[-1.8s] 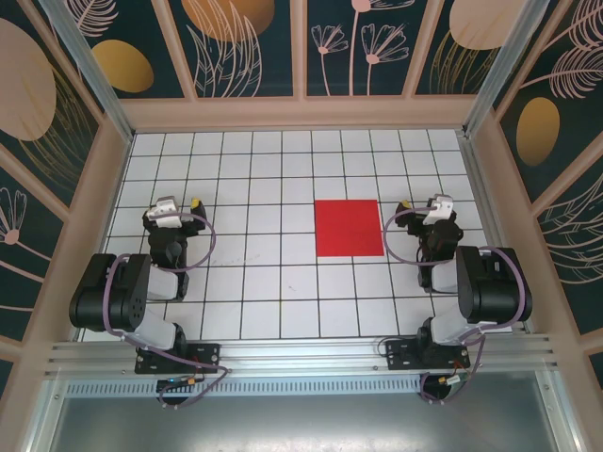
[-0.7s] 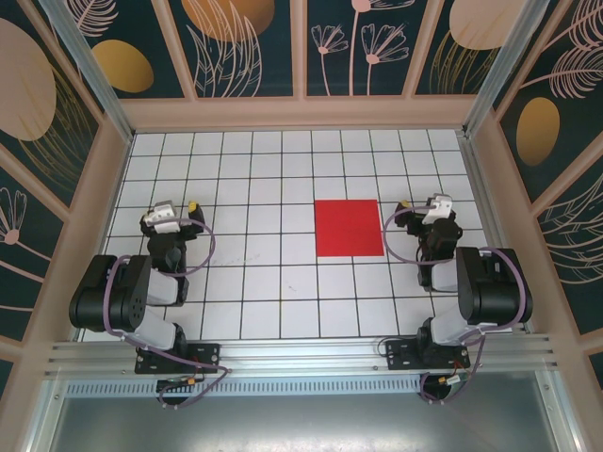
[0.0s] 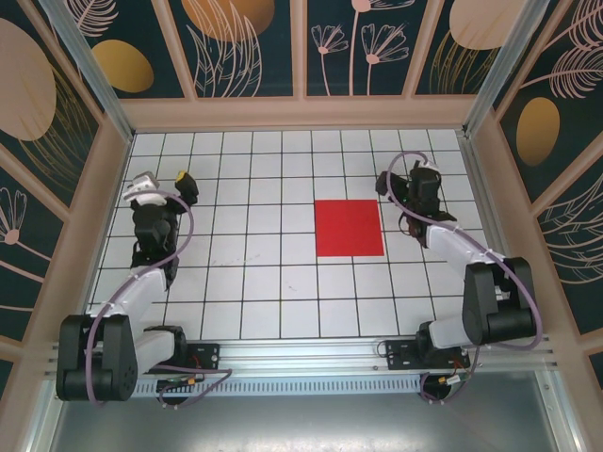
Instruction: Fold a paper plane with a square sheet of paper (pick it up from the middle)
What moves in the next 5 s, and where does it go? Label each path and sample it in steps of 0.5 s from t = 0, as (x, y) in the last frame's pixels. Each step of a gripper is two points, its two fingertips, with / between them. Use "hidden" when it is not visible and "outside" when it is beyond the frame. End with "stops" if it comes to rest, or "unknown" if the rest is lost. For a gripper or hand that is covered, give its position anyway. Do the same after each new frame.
red square paper sheet: (349, 228) (349, 228) (332, 237) (315, 246) (315, 246) (315, 246) (305, 236) (293, 223) (295, 229) (299, 236) (301, 238)
robot's left gripper: (150, 186)/(181, 174) (172, 192)/(198, 177) (173, 197)/(200, 182) (174, 199)/(200, 184) (175, 202)/(201, 186) (175, 203)/(202, 188) (178, 204)/(204, 189) (201, 209)/(220, 195) (236, 219)/(247, 210) (271, 223)/(276, 220) (291, 226)/(292, 226)
robot's right gripper: (387, 177)/(415, 190) (334, 210)/(360, 220) (303, 227)/(331, 232) (297, 234)/(329, 232) (299, 243)/(330, 238) (301, 244)/(329, 239) (305, 239)/(322, 237) (291, 220)/(296, 222) (294, 221)/(299, 223) (302, 230)/(306, 233) (304, 232)/(309, 234)

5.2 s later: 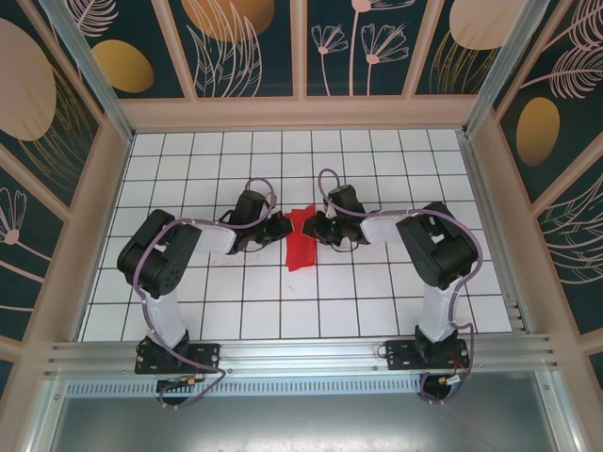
robot's left gripper: (292, 228)/(293, 228) (292, 229)/(293, 229) (294, 226)/(294, 226) (300, 223)/(301, 223) (295, 220)/(296, 219) (289, 205)/(294, 204) (290, 213)/(294, 211) (292, 218)/(296, 217) (297, 221)/(299, 220) (299, 224)/(300, 224) (299, 227)/(299, 226)
robot's right gripper: (304, 231)/(309, 234) (306, 229)/(317, 234) (303, 229)/(319, 233) (308, 232)/(324, 235) stops

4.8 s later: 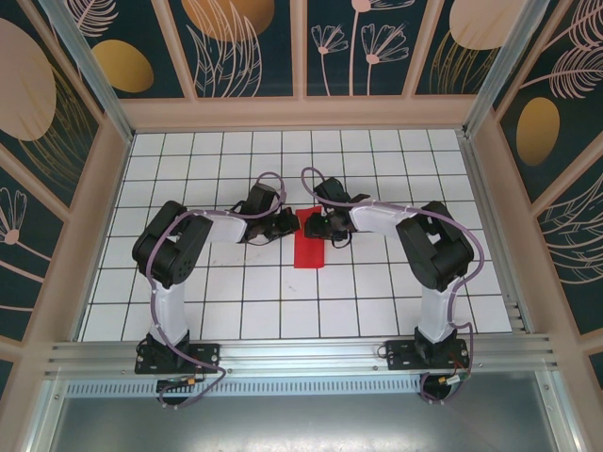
robot's right gripper: (310, 234)/(324, 236) (309, 233)/(324, 235) (311, 219)/(320, 221) (313, 237)/(317, 239) (314, 242)/(319, 244) (315, 245)/(319, 246) (316, 256)/(320, 258) (319, 267)/(322, 268) (314, 227)/(317, 228) (320, 223)/(323, 224) (317, 202)/(320, 204)

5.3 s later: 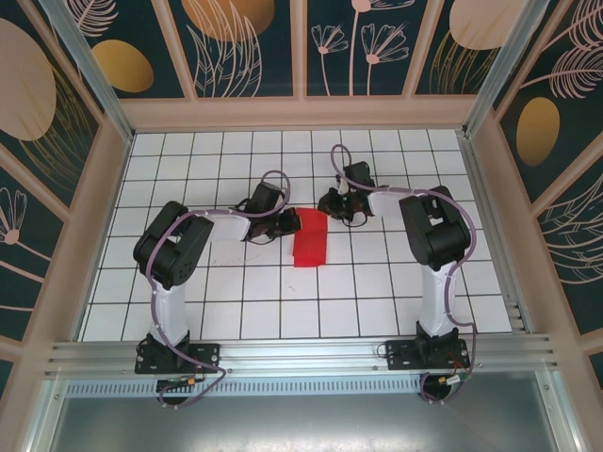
red square paper sheet: (311, 237) (311, 237) (310, 236) (310, 236) (308, 236) (306, 237) (304, 237) (303, 236) (302, 237) (297, 240) (291, 243)
robot's left gripper: (297, 226)/(298, 226) (297, 226)/(298, 226) (297, 226)/(298, 226) (296, 226)/(297, 226) (295, 226)/(296, 226) (295, 225)/(296, 225) (291, 226)/(291, 226) (283, 219)/(289, 217) (274, 206)/(282, 203) (291, 214)/(295, 213) (292, 216)/(294, 216)
robot's right gripper: (319, 209)/(322, 210) (318, 207)/(321, 209) (320, 232)/(322, 233) (321, 243)/(324, 244) (319, 251)/(321, 251) (321, 257)/(323, 257) (319, 260)/(321, 261) (318, 250)/(321, 251) (310, 230)/(313, 231) (303, 232)/(305, 233) (299, 233)/(302, 234)

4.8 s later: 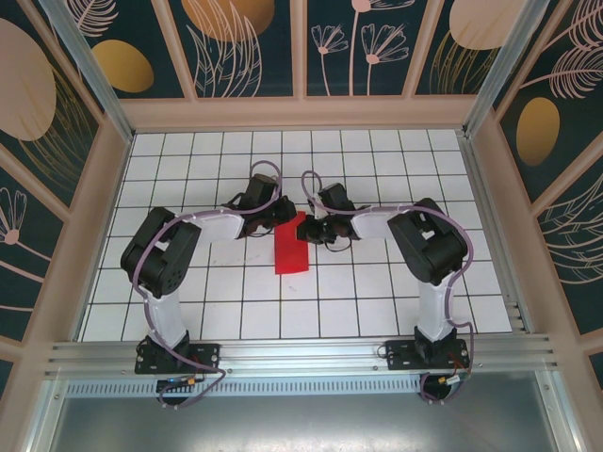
robot's left gripper: (291, 212)/(294, 211) (298, 215)/(299, 214) (304, 217)/(305, 217) (301, 217)/(302, 217) (301, 217)/(302, 217) (301, 217)/(302, 217) (301, 217)/(301, 217) (300, 216)/(301, 216) (296, 207)/(300, 206) (285, 228)/(286, 227) (288, 253)/(288, 252)
robot's right gripper: (297, 236)/(299, 237) (303, 236)/(306, 237) (304, 239)/(306, 239) (302, 244)/(304, 244) (294, 253)/(297, 254) (290, 259)/(293, 259) (287, 270)/(290, 270) (289, 276)/(291, 276) (304, 238)/(309, 240) (302, 225)/(305, 226) (294, 233)/(296, 233)

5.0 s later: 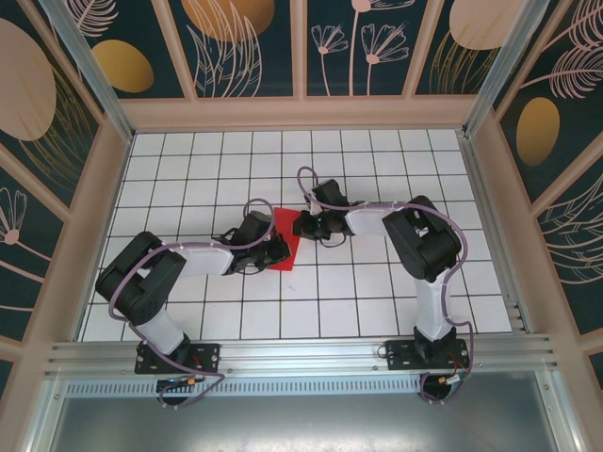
robot's left gripper: (287, 253)/(288, 253) (287, 255)/(288, 255) (288, 254)/(289, 254) (289, 254)/(289, 253) (284, 245)/(291, 242) (247, 243)/(273, 235) (243, 250)/(269, 238) (235, 252)/(258, 237) (227, 254)/(247, 236) stops
robot's right gripper: (294, 233)/(295, 233) (294, 230)/(296, 231) (299, 218)/(301, 219) (301, 211)/(303, 211) (309, 203)/(315, 205) (292, 217)/(300, 218) (288, 214)/(298, 214) (280, 225)/(298, 220) (268, 248)/(293, 238) (270, 256)/(296, 244) (276, 254)/(295, 244)

